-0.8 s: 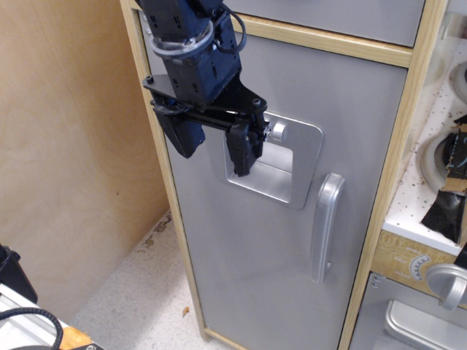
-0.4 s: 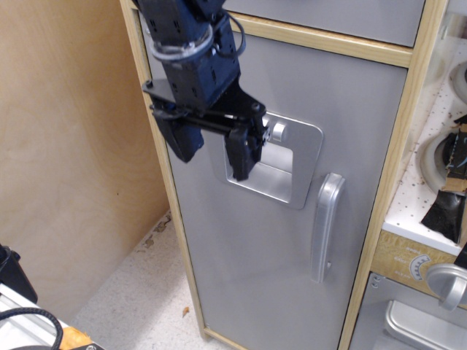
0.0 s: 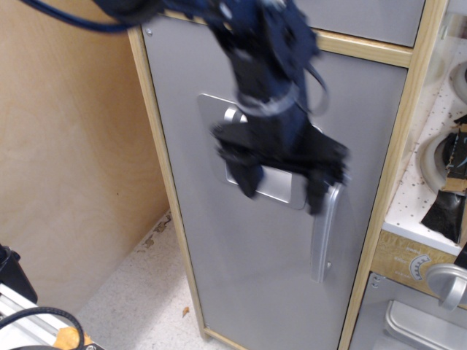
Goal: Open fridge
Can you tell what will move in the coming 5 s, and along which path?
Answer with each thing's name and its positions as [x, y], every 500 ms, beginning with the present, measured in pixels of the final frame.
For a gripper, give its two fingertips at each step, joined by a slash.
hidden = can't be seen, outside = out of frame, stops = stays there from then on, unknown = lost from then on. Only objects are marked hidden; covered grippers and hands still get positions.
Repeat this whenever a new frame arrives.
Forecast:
grey fridge door: [271, 188] [271, 188] [271, 188] [271, 188] [271, 188] [254, 202] [254, 203] [257, 201] [257, 201] [254, 203] [239, 210]
black robot gripper: [250, 196]/[314, 214] [275, 190]/[333, 209] [294, 192]/[347, 211] [305, 204]/[344, 217] [313, 211]/[338, 219] [271, 249]/[301, 257] [291, 310]/[351, 322] [355, 299]/[427, 328] [396, 249]/[459, 279] [388, 214]/[452, 245] [348, 231]/[413, 265]

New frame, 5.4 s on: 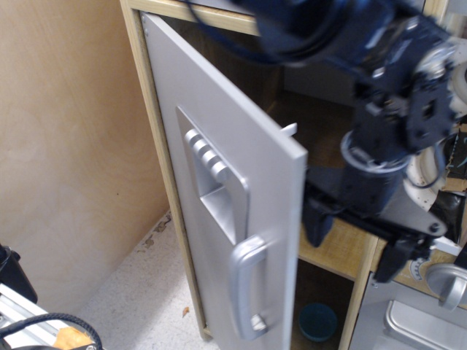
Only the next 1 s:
grey fridge door: [228, 215] [173, 230] [126, 235]
black robot gripper: [316, 246]/[382, 281] [218, 276]/[285, 312] [160, 233]/[217, 263]

